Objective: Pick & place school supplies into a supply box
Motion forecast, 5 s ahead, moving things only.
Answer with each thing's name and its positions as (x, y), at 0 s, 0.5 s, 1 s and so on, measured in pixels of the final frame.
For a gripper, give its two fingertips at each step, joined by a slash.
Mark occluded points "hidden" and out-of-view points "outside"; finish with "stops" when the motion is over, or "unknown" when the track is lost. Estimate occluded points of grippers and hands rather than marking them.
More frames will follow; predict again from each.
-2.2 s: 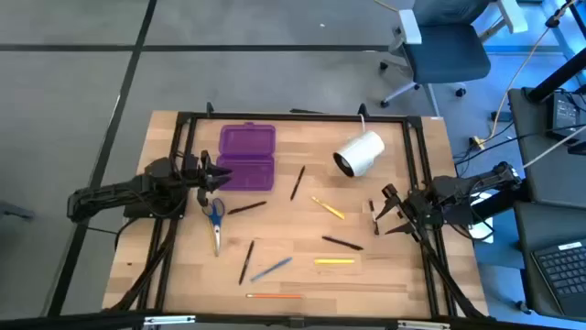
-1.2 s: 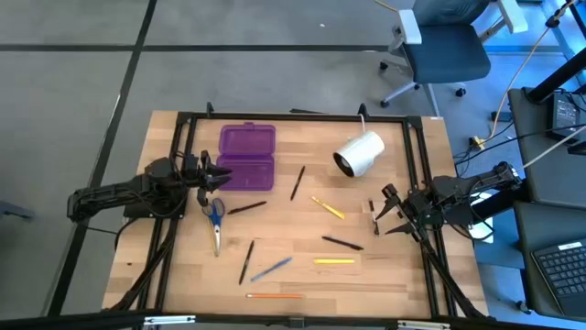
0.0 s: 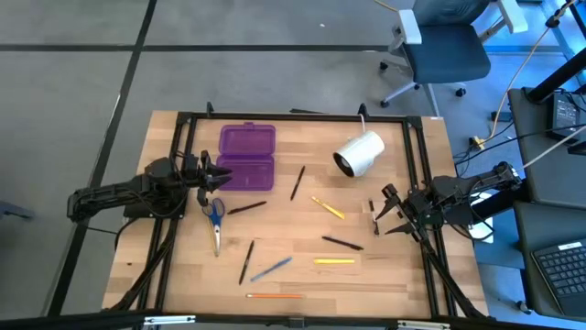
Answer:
robot's left gripper: (232, 172)/(232, 178) (232, 172)/(232, 178) (232, 172)/(232, 178) (232, 172)/(232, 177) (227, 165)/(226, 172) (238, 173)/(237, 180) (244, 180)/(243, 187) (244, 178)/(242, 189) (246, 178)/(242, 192) (235, 186)/(230, 196) (224, 197)/(217, 204)
robot's right gripper: (385, 233)/(376, 220) (385, 233)/(376, 220) (385, 233)/(376, 220) (385, 233)/(376, 220) (374, 214)/(369, 201) (372, 210)/(368, 197) stops

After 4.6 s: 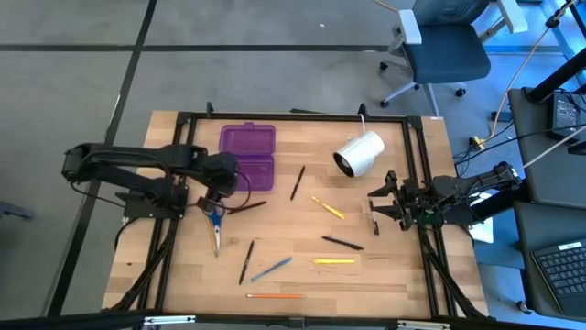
blue-handled scissors: (215, 224) (215, 224) (215, 224) (215, 224) (215, 223) (216, 222) (218, 219) (225, 212) (249, 186) (245, 173) (242, 171)
tan wooden pencil: (212, 232) (212, 232) (212, 232) (212, 232) (212, 232) (213, 231) (215, 231) (215, 234) (204, 239) (197, 243) (193, 244)
robot's left gripper: (234, 188)/(229, 198) (224, 199)/(216, 206) (220, 204)/(213, 209) (216, 206)/(209, 210) (220, 209)/(213, 213) (221, 210)/(214, 213) (219, 211)/(216, 213) (222, 214)/(219, 216) (241, 185)/(242, 189) (228, 174)/(229, 177) (224, 174)/(225, 177)

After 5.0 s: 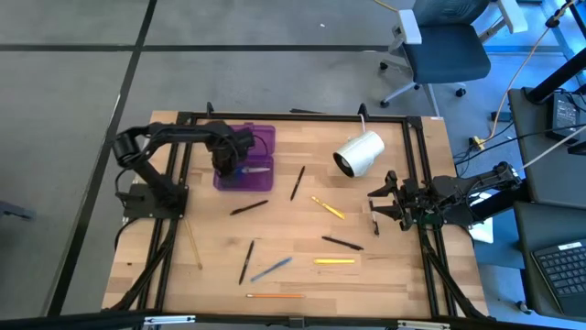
dark brown pen: (249, 207) (249, 207) (249, 207) (249, 207) (249, 207) (249, 207) (249, 208) (250, 211) (250, 207) (248, 198) (246, 190)
robot's left gripper: (224, 174)/(225, 177) (223, 172)/(225, 178) (230, 172)/(232, 178) (240, 202)/(240, 208) (241, 210)/(242, 215) (240, 209)/(241, 213) (237, 211)/(237, 214) (237, 212)/(237, 214) (240, 210)/(240, 211) (231, 185)/(231, 186) (232, 179)/(232, 180)

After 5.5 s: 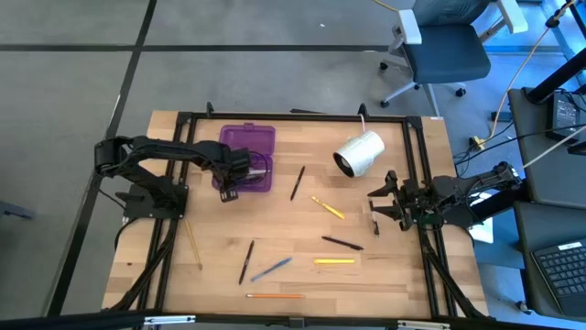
robot's left gripper: (231, 182)/(231, 185) (234, 174)/(236, 179) (253, 172)/(253, 177) stops
robot's right gripper: (372, 208)/(368, 195) (373, 208)/(369, 195) (380, 190)/(378, 176) (348, 187)/(350, 171) (309, 178)/(307, 164) (300, 182)/(296, 170) (298, 188)/(294, 177) (298, 190)/(294, 180) (299, 187)/(298, 185) (299, 188)/(299, 186) (297, 192)/(297, 190)

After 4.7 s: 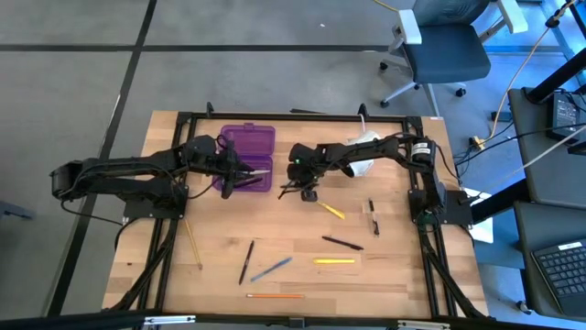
black pen: (299, 185) (299, 186) (296, 184) (289, 174) (282, 168) (275, 169) (271, 171) (272, 171) (272, 170) (255, 171) (251, 173)
robot's left gripper: (255, 171)/(255, 176) (255, 171)/(255, 176) (256, 174)/(256, 179) (274, 174)/(273, 182) (285, 166)/(283, 178) (287, 165)/(285, 177) (287, 172)/(285, 183) (286, 171)/(286, 174) (287, 168)/(287, 170) (268, 167)/(268, 169) (237, 169)/(238, 171)
robot's right gripper: (297, 191)/(297, 189) (297, 192)/(297, 190) (291, 186)/(291, 184) (287, 171)/(287, 168) (284, 176)/(284, 173) (277, 172)/(277, 168) (270, 173)/(270, 170) (270, 172)/(270, 169) (293, 178)/(292, 171) (316, 189)/(316, 182) (326, 197)/(327, 190)

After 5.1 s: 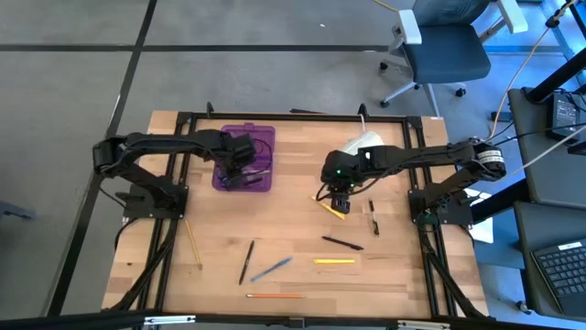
robot's left gripper: (237, 171)/(238, 172) (230, 177)/(231, 178) (229, 172)/(229, 177) (220, 176)/(225, 181) (206, 209)/(212, 211) (197, 247)/(203, 248) (198, 255)/(203, 255) (199, 256)/(204, 257) (194, 259)/(203, 261) (200, 265)/(211, 268) (194, 266)/(204, 267)

